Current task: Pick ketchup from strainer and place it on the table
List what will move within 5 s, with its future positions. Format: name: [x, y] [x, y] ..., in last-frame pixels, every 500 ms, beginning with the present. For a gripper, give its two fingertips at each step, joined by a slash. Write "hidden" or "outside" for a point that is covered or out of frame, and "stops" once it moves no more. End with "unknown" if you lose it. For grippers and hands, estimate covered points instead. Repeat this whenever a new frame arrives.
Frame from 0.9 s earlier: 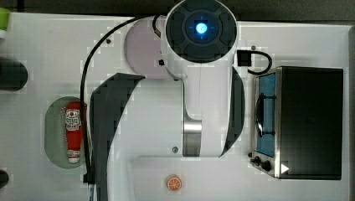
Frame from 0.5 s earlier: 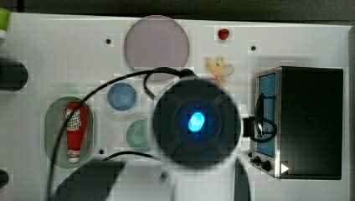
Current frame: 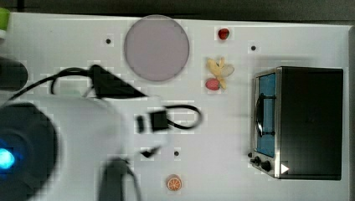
red ketchup bottle: hidden [75, 131] [75, 131] [75, 131] [75, 131] [75, 131] [74, 129] [66, 119] [68, 109] [96, 96] [158, 81]
gripper: [147, 136]/[112, 112] [92, 131]/[59, 120] [64, 143]/[32, 140] [68, 142]/[39, 142] [77, 137]/[50, 135] [85, 141]/[61, 140] [82, 134]/[66, 133] [82, 134]/[65, 133] [64, 123]/[43, 119] [101, 106]/[81, 103] [186, 90]/[166, 83]

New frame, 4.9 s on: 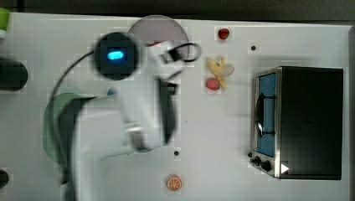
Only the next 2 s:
gripper: [165, 89]/[145, 83] [224, 102]/[206, 93] [214, 116]/[197, 109] [200, 125]/[184, 119] [206, 119]/[183, 110]

